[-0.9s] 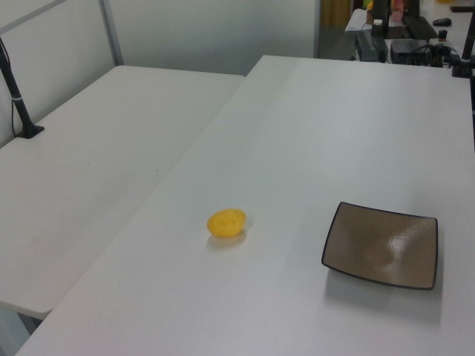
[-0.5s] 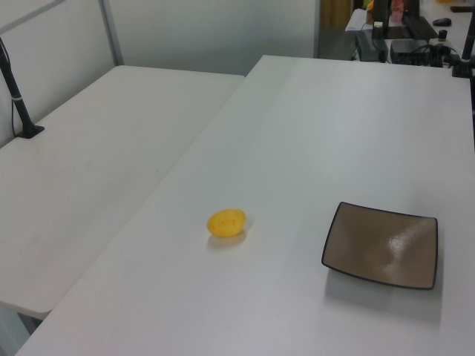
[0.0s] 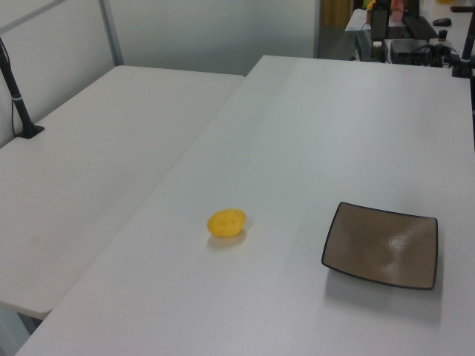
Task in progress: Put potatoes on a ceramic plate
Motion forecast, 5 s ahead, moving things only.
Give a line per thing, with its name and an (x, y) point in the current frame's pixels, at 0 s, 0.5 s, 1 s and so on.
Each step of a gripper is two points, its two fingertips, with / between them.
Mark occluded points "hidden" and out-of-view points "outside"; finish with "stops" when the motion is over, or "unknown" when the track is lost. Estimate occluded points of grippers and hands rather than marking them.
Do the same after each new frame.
yellow potato: (226, 222) (226, 222) (226, 222) (226, 222) (226, 222) (226, 222) (226, 224) (229, 207) (258, 159) (332, 113) (414, 118)
gripper: (379, 44)/(376, 57) (353, 57)/(354, 71) (298, 80)/(297, 95) (253, 127)/(252, 146) (233, 172)/(232, 195) (228, 202)/(227, 226) (227, 213)/(228, 235) (227, 218)/(228, 235) (257, 155)/(256, 172) (337, 105)/(335, 120) (421, 112)/(421, 125)

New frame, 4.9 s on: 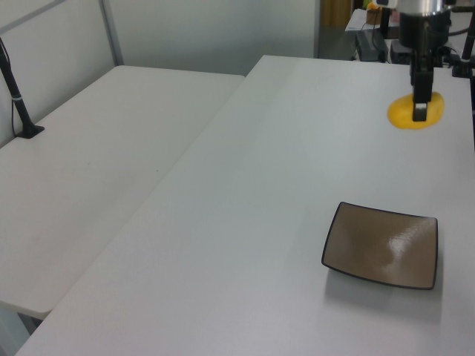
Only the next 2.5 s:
yellow potato: (416, 111) (401, 174) (381, 221) (381, 244) stops
gripper: (415, 106)/(416, 119) (408, 169)/(404, 183) (388, 219)/(381, 233) (379, 232)/(368, 252) (377, 150)/(359, 168) (383, 53)/(359, 61)

